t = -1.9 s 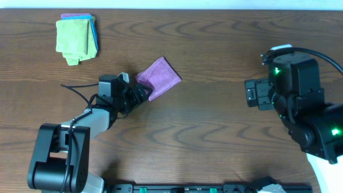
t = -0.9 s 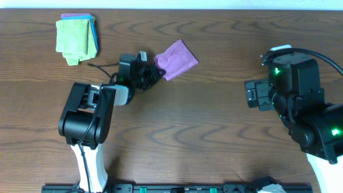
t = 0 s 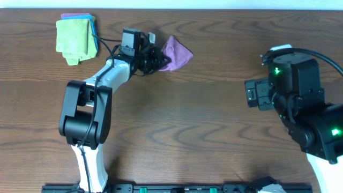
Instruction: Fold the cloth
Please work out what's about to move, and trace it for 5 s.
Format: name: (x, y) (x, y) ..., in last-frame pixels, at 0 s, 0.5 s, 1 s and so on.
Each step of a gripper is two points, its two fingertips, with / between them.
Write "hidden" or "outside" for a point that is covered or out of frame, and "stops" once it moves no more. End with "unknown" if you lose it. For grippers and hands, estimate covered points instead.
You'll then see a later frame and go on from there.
purple cloth: (173, 55) (174, 62) (174, 62) (170, 59) (150, 44) (130, 28) (109, 17) (86, 20) (66, 25) (65, 33) (68, 38)
robot's left gripper: (171, 63)/(171, 63) (166, 77)/(175, 72) (161, 82)/(170, 77) (165, 77)/(177, 73) (171, 72)/(172, 71) (162, 38)/(162, 38) (102, 2)/(102, 2) (77, 4)/(77, 4) (69, 10)/(69, 10) (64, 17)/(65, 16) (74, 35)/(75, 34)
robot's right gripper: (252, 82)/(290, 75) (251, 80)/(290, 72) (251, 80)/(290, 72) (251, 80)/(290, 72) (251, 80)/(290, 72) (251, 78)/(290, 70) (249, 79)/(288, 70) (249, 79)/(287, 71) (249, 80)/(287, 72) (247, 80)/(284, 71) (245, 78)/(282, 69)

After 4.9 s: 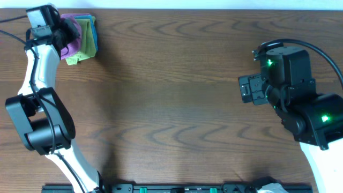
robot's left gripper: (73, 31)/(73, 31) (68, 48)/(87, 36) (74, 60)/(92, 47) (67, 54)/(87, 39) (69, 53)/(89, 39) (70, 53)/(90, 39) (52, 46)/(77, 36) (35, 53)/(74, 57) (52, 97)/(90, 99) (72, 110)/(102, 110) (80, 117)/(109, 115)
robot's right gripper: (245, 79)/(282, 70) (241, 74)/(278, 65) (238, 75)/(274, 66) (235, 76)/(270, 66) (235, 72)/(271, 62) stops

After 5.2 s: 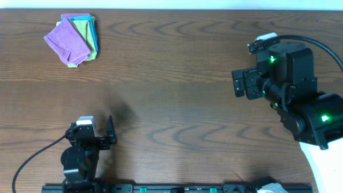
robot's left gripper: (84, 118)/(111, 117) (78, 119)/(105, 116) (74, 121)/(102, 115) stops
robot's right gripper: (235, 72)/(271, 62) (235, 72)/(271, 62) (235, 72)/(271, 62) (235, 72)/(271, 62) (243, 74)/(280, 66) (283, 91)/(326, 93) (250, 114)/(284, 110) (241, 119)/(272, 115) (235, 132)/(262, 128) (234, 139)/(261, 136) (234, 139)/(261, 136)

